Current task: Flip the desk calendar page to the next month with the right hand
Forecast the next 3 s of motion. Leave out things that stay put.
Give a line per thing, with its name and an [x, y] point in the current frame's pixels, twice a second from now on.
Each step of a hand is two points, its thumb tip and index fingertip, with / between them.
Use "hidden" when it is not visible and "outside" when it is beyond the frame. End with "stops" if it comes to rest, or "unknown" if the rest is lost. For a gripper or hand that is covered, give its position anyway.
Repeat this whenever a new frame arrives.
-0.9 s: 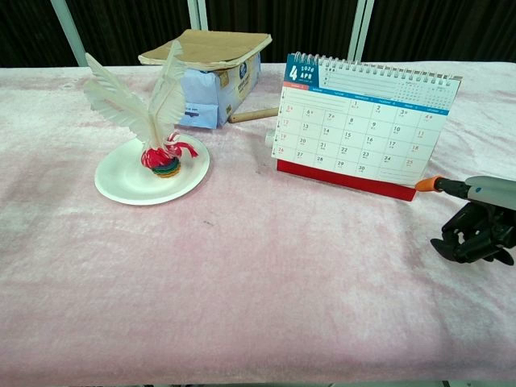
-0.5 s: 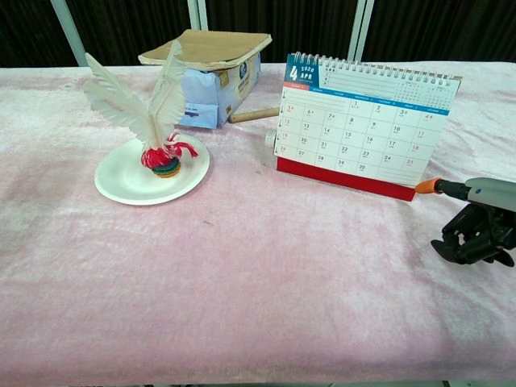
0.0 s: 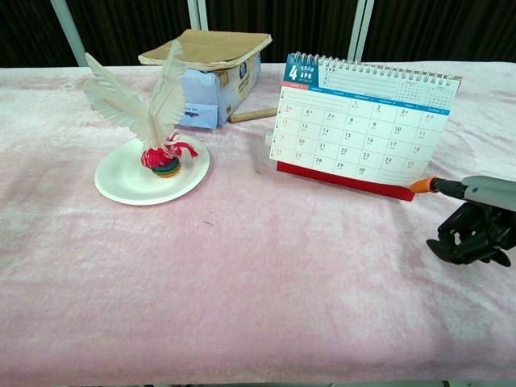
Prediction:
April desk calendar page: [361, 120] [353, 113] [366, 75] [389, 27] [377, 46] hidden hidden
right robot hand: [427, 241]/[410, 189] [406, 218]/[390, 174] [385, 174]/[370, 130] [375, 103]/[361, 47] [393, 83]/[379, 1] [434, 128]/[409, 39] outside

